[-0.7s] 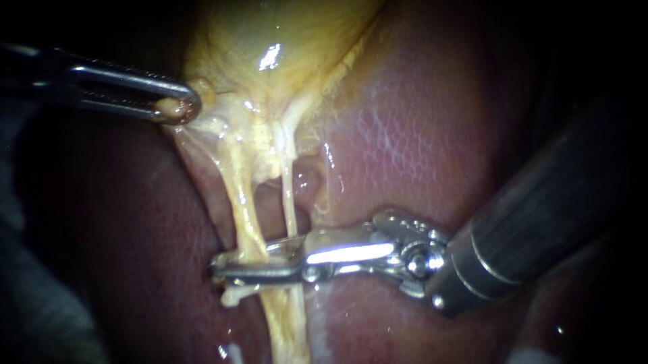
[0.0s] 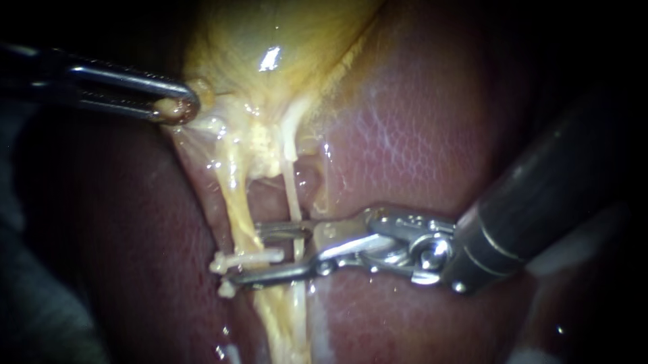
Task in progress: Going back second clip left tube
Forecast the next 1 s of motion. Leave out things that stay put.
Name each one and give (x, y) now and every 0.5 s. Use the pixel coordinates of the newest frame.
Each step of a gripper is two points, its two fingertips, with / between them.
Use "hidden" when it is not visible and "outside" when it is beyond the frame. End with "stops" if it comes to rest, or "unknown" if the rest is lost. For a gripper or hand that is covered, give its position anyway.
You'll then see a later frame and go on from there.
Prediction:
right gripper: (224, 281)/(239, 231) (321, 253)/(323, 189) (384, 234)/(383, 164)

